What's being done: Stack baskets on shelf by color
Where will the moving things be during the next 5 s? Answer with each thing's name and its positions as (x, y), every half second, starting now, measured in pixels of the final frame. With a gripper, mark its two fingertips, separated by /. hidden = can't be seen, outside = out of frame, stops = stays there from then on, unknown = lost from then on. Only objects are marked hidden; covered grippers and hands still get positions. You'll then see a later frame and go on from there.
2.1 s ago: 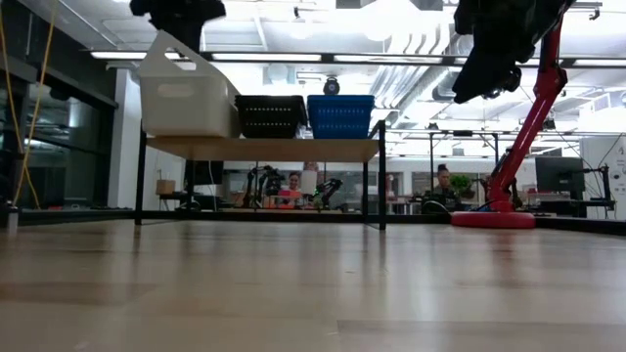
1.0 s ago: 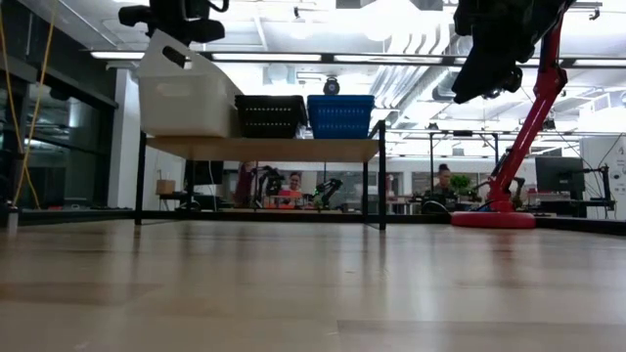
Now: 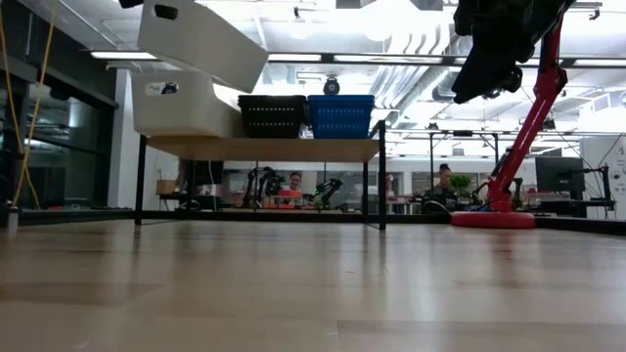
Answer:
white plastic basket: (202, 41) (197, 52) (195, 67) (195, 70) (188, 95) (187, 96) (187, 96) (188, 96) (193, 98) stops
robot's left gripper: (187, 43)/(187, 43) (176, 64)/(176, 64) (177, 79)/(177, 79) (176, 79)/(176, 79) (174, 75)/(183, 72) (194, 13)/(196, 2) (161, 57)/(161, 57) (179, 91)/(179, 91) (193, 97)/(193, 97) (206, 91)/(206, 91) (199, 12)/(199, 12)
robot's right gripper: (455, 93)/(457, 101) (450, 88)/(452, 97) (448, 86)/(450, 96) (448, 86)/(450, 95) (448, 86)/(450, 96) (448, 86)/(450, 96) (447, 87)/(450, 96) (447, 87)/(450, 96) (447, 87)/(450, 96) (447, 87)/(450, 96) (460, 11)/(452, 31)

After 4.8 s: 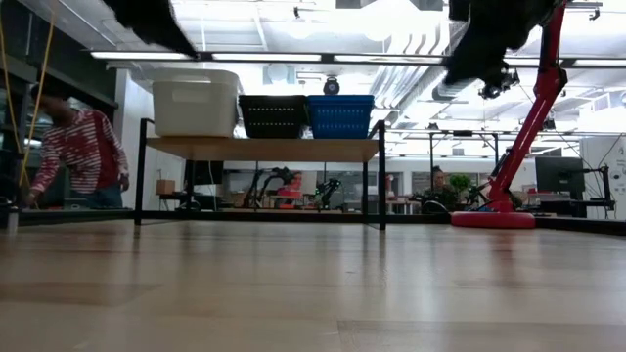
white plastic basket: hidden hidden hidden hidden hidden (569, 98) (499, 121) (405, 160) (398, 190) (376, 198) (376, 198)
robot's left gripper: (199, 60)/(199, 60) outside (186, 22)/(186, 22) (186, 22)/(186, 22) (184, 19)/(184, 19) (189, 22)/(189, 22) (175, 6)/(175, 6) (173, 8)/(173, 8) (172, 9)/(172, 9) (173, 9)/(173, 9) (241, 55)/(242, 49)
robot's right gripper: (449, 75)/(449, 87) (581, 11)/(566, 40) outside outside outside outside (501, 132)/(501, 132) (423, 161)/(423, 161) (421, 170)/(429, 176) (411, 138)/(427, 151) (475, 139)/(490, 146)

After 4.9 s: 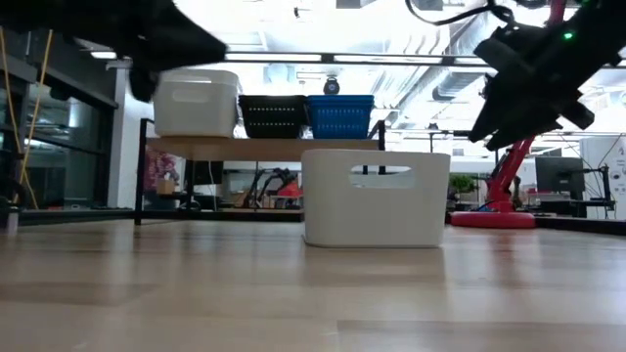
white plastic basket: (376, 198) (376, 198) (376, 198) (366, 193) (320, 153) (287, 77) (257, 72) (227, 67) (206, 63) stops
robot's left gripper: (223, 52)/(223, 49) (291, 88)/(304, 65) (296, 169)/(320, 150) (293, 208)/(314, 193) (301, 209)/(305, 207) (304, 75)/(304, 75) outside (199, 33)/(199, 33) (188, 65)/(188, 65) (183, 70)/(183, 70) (183, 73)/(183, 73)
robot's right gripper: (472, 141)/(487, 148) (481, 138)/(495, 144) (475, 131)/(489, 137) (472, 127)/(487, 133) (472, 127)/(486, 133) (470, 126)/(485, 133) (467, 123)/(482, 131) stops

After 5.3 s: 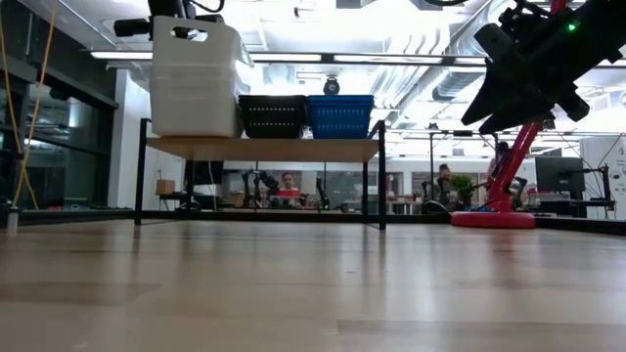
white plastic basket: (202, 59) (207, 59) (202, 70) (202, 70) (202, 70) (202, 70) (202, 70) (202, 70) (205, 72) (208, 75) (211, 77)
robot's left gripper: (181, 73)/(181, 73) (188, 71)/(189, 71) (189, 69)/(200, 67) (191, 56)/(205, 53) (215, 45)/(227, 38) (256, 50)/(268, 46) (257, 63)/(272, 63) (247, 75)/(262, 76) (247, 82)/(259, 84) (252, 89)/(257, 90) (252, 79)/(252, 79)

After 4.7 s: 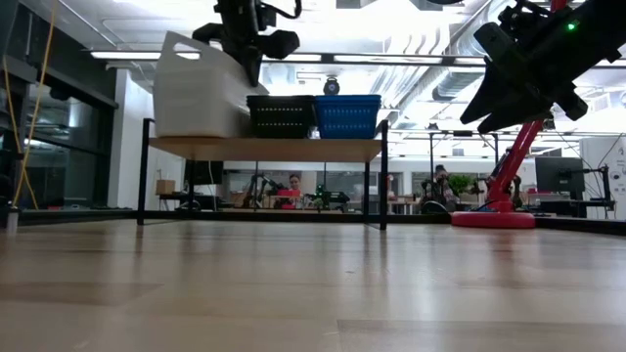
white plastic basket: (209, 76) (212, 77) (214, 70) (212, 74) (210, 84) (210, 84) (210, 84) (210, 84) (211, 84) (214, 86) (216, 87)
robot's left gripper: (253, 84)/(254, 84) (254, 71)/(254, 71) (256, 66)/(256, 66) (255, 69)/(257, 69) (263, 47)/(272, 45) outside (189, 6)/(189, 6) (198, 101)/(198, 101) (217, 100)/(217, 100) (230, 108)/(230, 108) (246, 31)/(246, 31)

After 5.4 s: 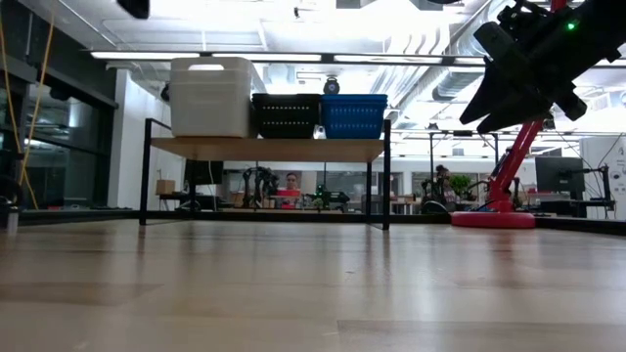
robot's left gripper: outside outside (141, 19)/(141, 19) (168, 83)/(168, 82) (168, 90)/(168, 90) stops
robot's right gripper: (464, 121)/(479, 129) (461, 119)/(476, 128) (463, 122)/(477, 131) (465, 122)/(478, 129) (497, 121)/(498, 122) (439, 119)/(439, 119) (453, 114)/(453, 114) (482, 102)/(482, 102) (487, 124)/(487, 124) (495, 114)/(495, 114) (495, 63)/(495, 63)

